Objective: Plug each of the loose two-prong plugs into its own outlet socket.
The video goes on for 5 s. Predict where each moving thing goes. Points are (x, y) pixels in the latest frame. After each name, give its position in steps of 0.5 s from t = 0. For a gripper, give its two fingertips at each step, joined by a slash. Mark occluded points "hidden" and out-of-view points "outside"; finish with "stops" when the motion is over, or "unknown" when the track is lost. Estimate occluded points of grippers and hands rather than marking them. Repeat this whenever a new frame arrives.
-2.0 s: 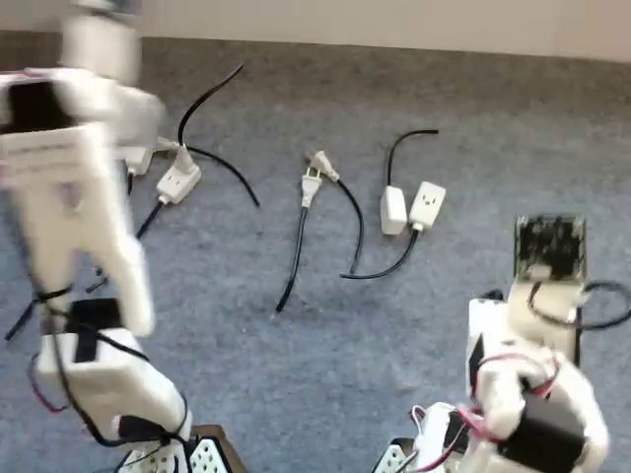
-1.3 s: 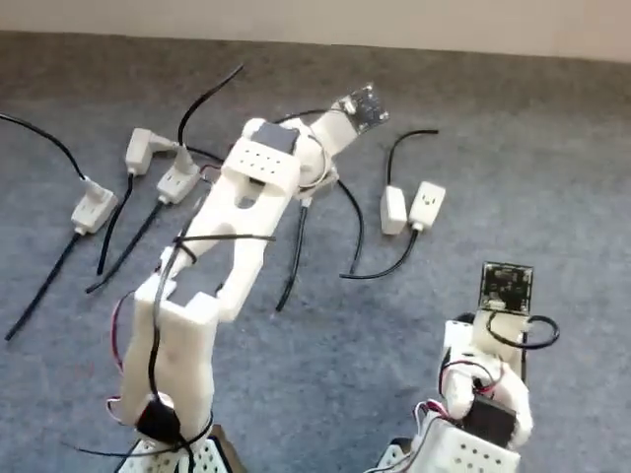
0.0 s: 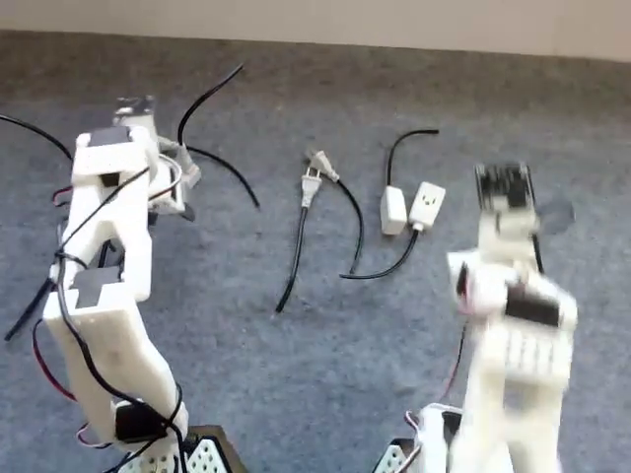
white outlet socket with black cord: (393, 210) (393, 210) (390, 208) (379, 201) (375, 208) (360, 232) (347, 282) (335, 332) (325, 370) (331, 359) (333, 359)
left gripper: (148, 223)/(193, 219) (125, 221)/(157, 218) (107, 219)/(128, 217) (107, 219)/(128, 217) (107, 219)/(128, 217) (107, 219)/(128, 217) (105, 204)/(135, 205) (103, 190)/(142, 193) (105, 178)/(151, 183) (122, 176)/(168, 184) (160, 182)/(203, 192)
right gripper: (461, 268)/(488, 266) (419, 241)/(450, 238) (381, 218)/(415, 212) (367, 213)/(396, 202) (365, 218)/(389, 205) (351, 243)/(373, 225) (340, 295)/(358, 273) (328, 346)/(342, 322) (320, 385)/(331, 358) (323, 368)/(334, 341) (344, 325)/(379, 300)

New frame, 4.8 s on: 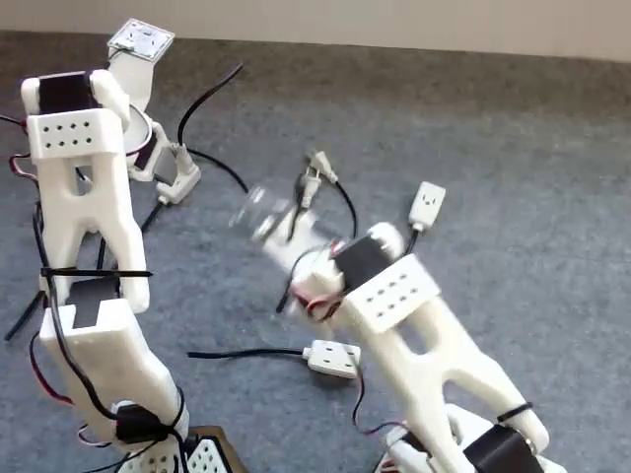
white two-prong plug with black cord: (311, 187) (311, 187) (311, 187) (310, 192) (310, 199) hidden hidden hidden (399, 324) stops
cream two-prong plug with black cord: (322, 165) (322, 165) (322, 165) (329, 165) (340, 167) stops
left gripper: (126, 176)/(173, 185) (211, 190)/(248, 202) (274, 200)/(304, 213) (295, 203)/(317, 215) (312, 217)/(323, 227) (341, 249)/(347, 260) (370, 285)/(371, 297) (390, 315)/(392, 341) (328, 259)/(351, 292) (212, 191)/(266, 200) (168, 225)/(224, 221)
right gripper: (308, 326)/(340, 294) (399, 324)/(437, 310) (451, 324)/(491, 322) (447, 327)/(484, 324) (453, 329)/(487, 326) (469, 334)/(493, 330) (491, 345)/(507, 341) (519, 366)/(535, 369) (508, 360)/(524, 361) (471, 344)/(483, 335) (427, 337)/(432, 309)

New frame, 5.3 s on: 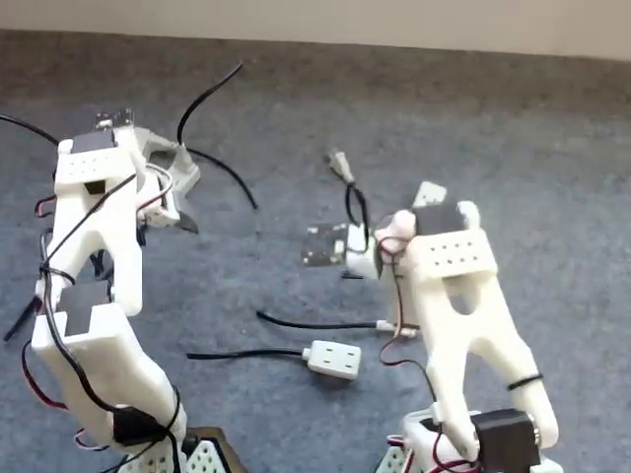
white two-prong plug with black cord: (399, 324) (399, 324) (399, 324) (394, 297) (381, 259) (339, 191) (324, 199) (312, 233) (277, 273) (287, 288) (291, 275)
left gripper: (142, 245)/(198, 234) (142, 245)/(198, 234) (143, 246)/(199, 235) (154, 232)/(211, 228) (155, 201)/(221, 203) (115, 133)/(221, 133) (134, 210)/(246, 221) (182, 294)/(274, 310) (188, 297)/(277, 312) (190, 295)/(279, 309) (198, 295)/(286, 315)
right gripper: (401, 333)/(401, 294) (397, 341)/(397, 305) (396, 335)/(396, 317) (388, 306)/(395, 289) (372, 266)/(386, 251) (327, 192)/(350, 182) (311, 197)/(336, 190) (298, 231)/(324, 225) (262, 273)/(286, 263) (273, 289)/(297, 280) (278, 271)/(302, 263)

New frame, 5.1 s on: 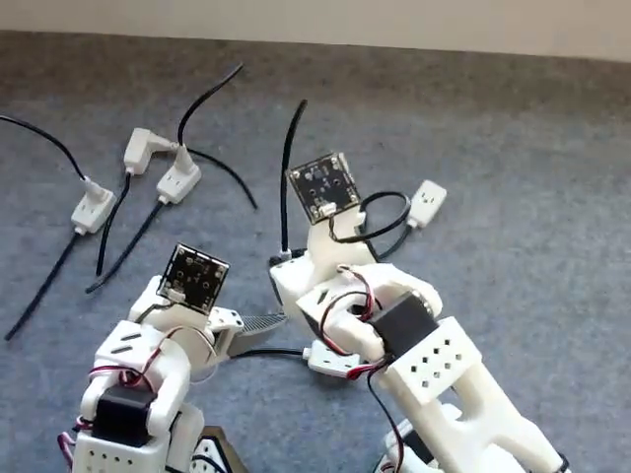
white two-prong plug with black cord: (288, 270) (287, 291) (297, 280) (298, 298) (322, 339) (382, 374) (400, 383) stops
left gripper: (200, 296)/(288, 317) (195, 295)/(283, 314) (199, 296)/(284, 321) (198, 293)/(285, 314) (193, 287)/(279, 302) stops
right gripper: (275, 263)/(300, 256) (270, 284)/(295, 275) (282, 271)/(306, 264) (269, 280)/(294, 271) (314, 288)/(356, 271) (388, 304)/(444, 280) (411, 327)/(463, 287) (408, 361)/(446, 318) (418, 384)/(413, 350) (418, 389)/(402, 364) (415, 389)/(402, 371)

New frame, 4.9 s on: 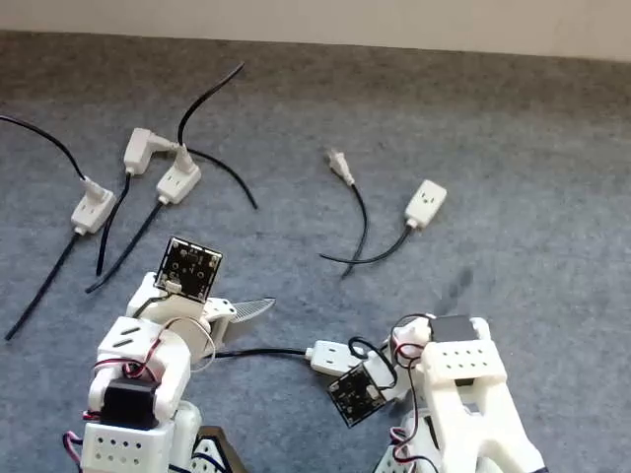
white outlet socket with black cord: (336, 360) (336, 360) (325, 354) (314, 349) (306, 345) stops
white two-prong plug with black cord: (401, 383) (405, 383) hidden hidden hidden hidden (315, 314) (319, 320) (321, 326) (321, 332) (326, 331)
left gripper: (189, 286)/(275, 300) (189, 286)/(275, 300) (182, 284)/(268, 291) (174, 283)/(262, 283) (166, 282)/(255, 275) (160, 280)/(248, 270) (154, 279)/(242, 266) stops
right gripper: (415, 389)/(402, 371) (414, 390)/(402, 375) (365, 367)/(362, 352) (317, 343)/(322, 328) (280, 324)/(292, 309) (292, 324)/(304, 308) (304, 323)/(315, 308) (316, 330)/(319, 313) (321, 337)/(319, 318) (323, 342)/(319, 323) (329, 340)/(324, 322)

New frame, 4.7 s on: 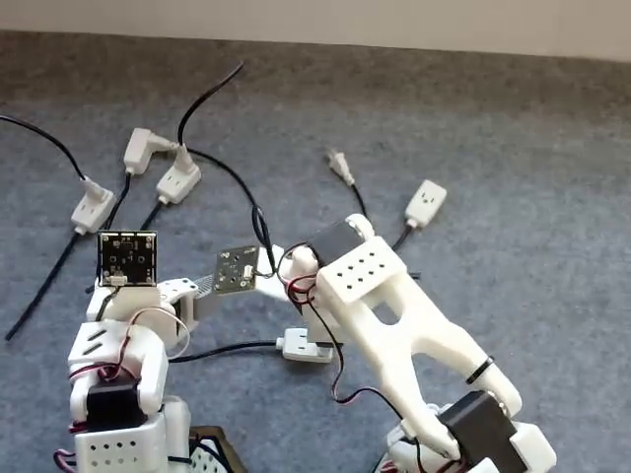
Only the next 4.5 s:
white two-prong plug with black cord: (321, 334) (330, 329) (338, 324) (330, 322) (311, 320) (292, 319) (308, 322) (315, 326) (308, 330) (303, 332)
left gripper: (153, 279)/(241, 265) (154, 279)/(242, 266) (155, 279)/(243, 267) (161, 279)/(249, 270) (170, 279)/(257, 276) (179, 280)/(266, 282) (166, 279)/(253, 273) (155, 279)/(243, 267) (148, 280)/(235, 263) (144, 281)/(231, 261)
right gripper: (323, 344)/(319, 325) (332, 338)/(328, 320) (341, 332)/(336, 315) (330, 329)/(328, 312) (305, 327)/(311, 311) (281, 325)/(293, 309) (303, 329)/(308, 312) (314, 334)/(315, 316) (308, 340)/(308, 322) (303, 342)/(303, 323)

